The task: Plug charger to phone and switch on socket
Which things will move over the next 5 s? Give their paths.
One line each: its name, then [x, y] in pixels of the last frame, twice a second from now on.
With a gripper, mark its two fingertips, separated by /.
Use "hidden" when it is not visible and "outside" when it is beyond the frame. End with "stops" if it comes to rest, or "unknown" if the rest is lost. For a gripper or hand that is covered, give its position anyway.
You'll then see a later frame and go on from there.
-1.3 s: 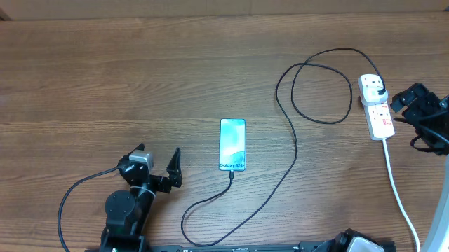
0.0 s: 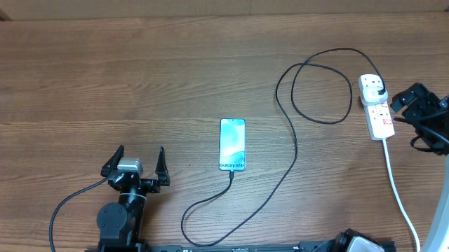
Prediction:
robot's right gripper: [397, 99]/[426, 128] [397, 99]/[426, 128] [397, 99]/[426, 128] [396, 100]/[425, 129] [384, 91]/[413, 116] [340, 104]/[372, 114] [332, 127]/[363, 130] [327, 137]/[361, 139] [325, 140]/[361, 139] stops

